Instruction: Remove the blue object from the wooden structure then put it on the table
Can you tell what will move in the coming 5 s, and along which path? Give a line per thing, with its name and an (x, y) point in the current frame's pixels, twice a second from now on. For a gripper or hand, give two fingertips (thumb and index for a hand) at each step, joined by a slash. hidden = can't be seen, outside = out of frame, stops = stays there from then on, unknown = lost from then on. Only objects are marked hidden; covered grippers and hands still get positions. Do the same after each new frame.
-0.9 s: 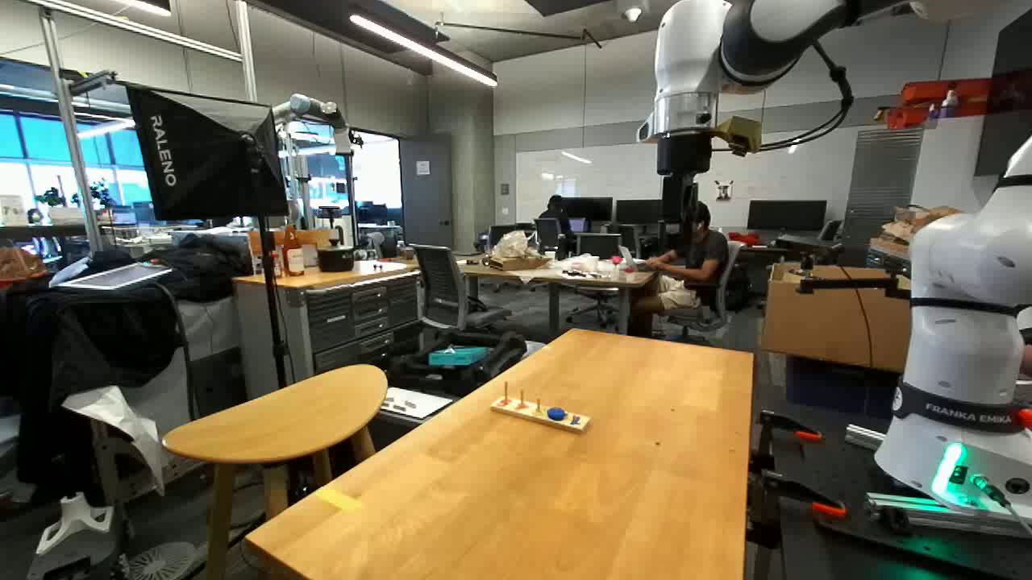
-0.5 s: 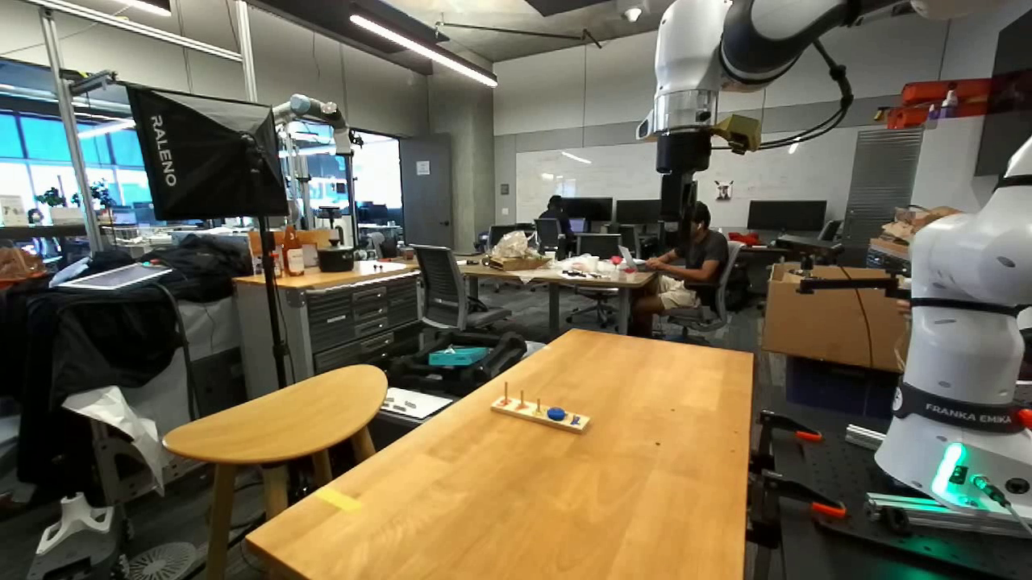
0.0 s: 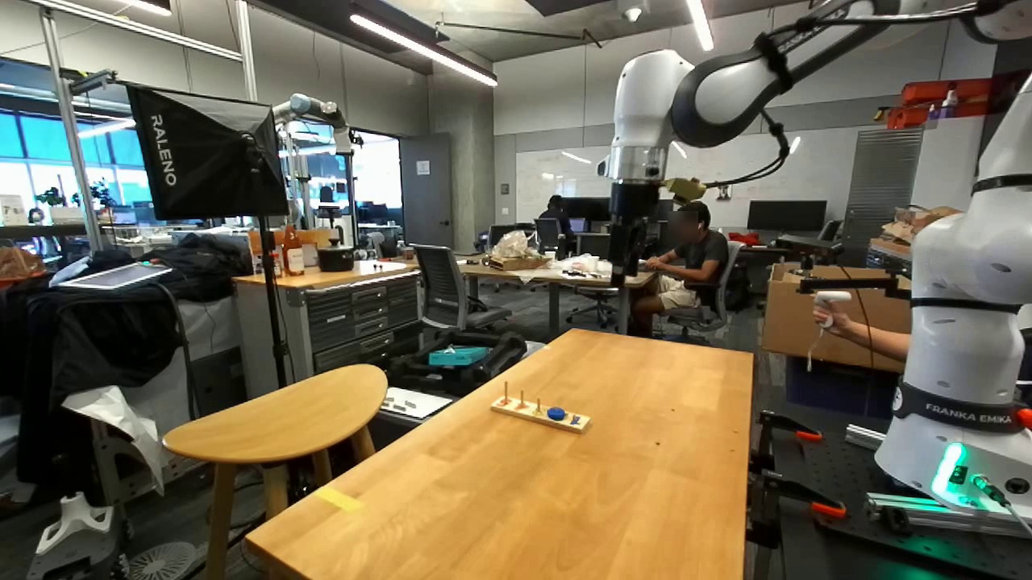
blue ring: (556, 414) (556, 414) (556, 414) (556, 414) (556, 414) (556, 414) (556, 414) (556, 414) (556, 414) (554, 413) (548, 394)
human hand holding controller: (829, 303)/(814, 311) (808, 336)/(792, 341) (804, 348)/(788, 354) (801, 358)/(787, 364) (808, 349)/(793, 353) (827, 312)/(811, 312) (830, 290)/(815, 294) (828, 292)/(814, 296) (826, 294)/(812, 297) (834, 277)/(819, 280) (852, 288)/(838, 292)
gripper: (629, 276)/(617, 288) (584, 330)/(567, 346) (568, 369)/(549, 387) (567, 390)/(547, 408) (561, 394)/(540, 412) (562, 394)/(541, 412) (563, 394)/(541, 412) (567, 400)/(546, 419) (562, 406)/(547, 418) (559, 409)/(548, 416) (548, 392)/(536, 398)

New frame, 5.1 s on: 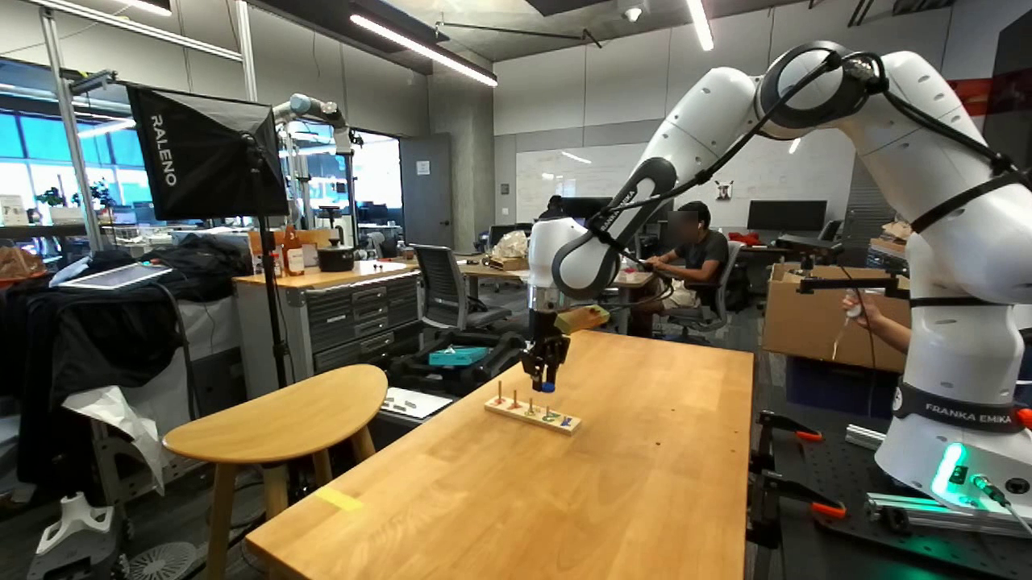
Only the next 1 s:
blue ring: (547, 387) (584, 388) (591, 393)
human hand holding controller: (858, 296)/(843, 301) (861, 309)/(845, 315) (883, 274)/(869, 279)
gripper: (549, 385)/(538, 391) (588, 384)/(577, 390) (596, 375)/(574, 386)

